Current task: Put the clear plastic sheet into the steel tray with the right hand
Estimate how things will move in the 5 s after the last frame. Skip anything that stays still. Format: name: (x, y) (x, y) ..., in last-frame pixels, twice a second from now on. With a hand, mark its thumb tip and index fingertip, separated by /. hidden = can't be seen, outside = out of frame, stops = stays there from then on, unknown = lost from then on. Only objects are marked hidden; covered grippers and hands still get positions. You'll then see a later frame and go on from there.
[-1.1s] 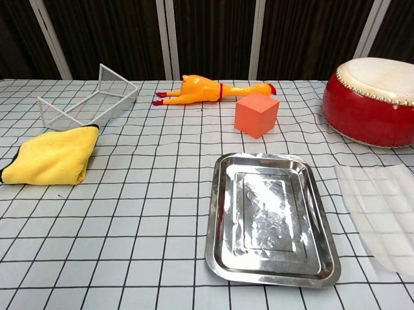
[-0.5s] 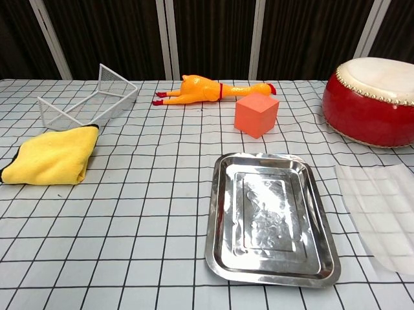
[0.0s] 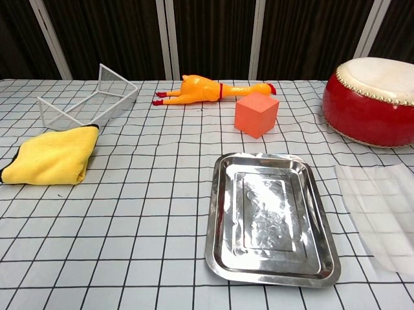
translucent plastic sheet: (394, 216) (394, 216) (394, 216) (394, 216) (394, 216) (393, 216) (391, 214) (383, 208) (374, 201) (366, 189) (337, 159)

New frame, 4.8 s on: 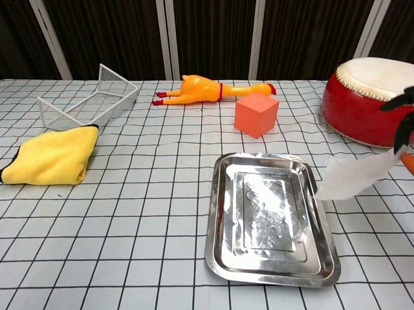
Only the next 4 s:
translucent plastic sheet: (359, 176) (304, 133) (292, 171) (278, 197) (259, 205) (258, 202) (269, 210) (265, 217) (265, 217)
right robot hand: (402, 156)/(395, 153) (311, 75)/(305, 66) (324, 149)/(318, 144) (323, 200)/(316, 197) (299, 215)/(291, 212) (295, 214)/(287, 211) (316, 223)/(308, 221) (317, 238)/(294, 210) (355, 217)/(323, 176)

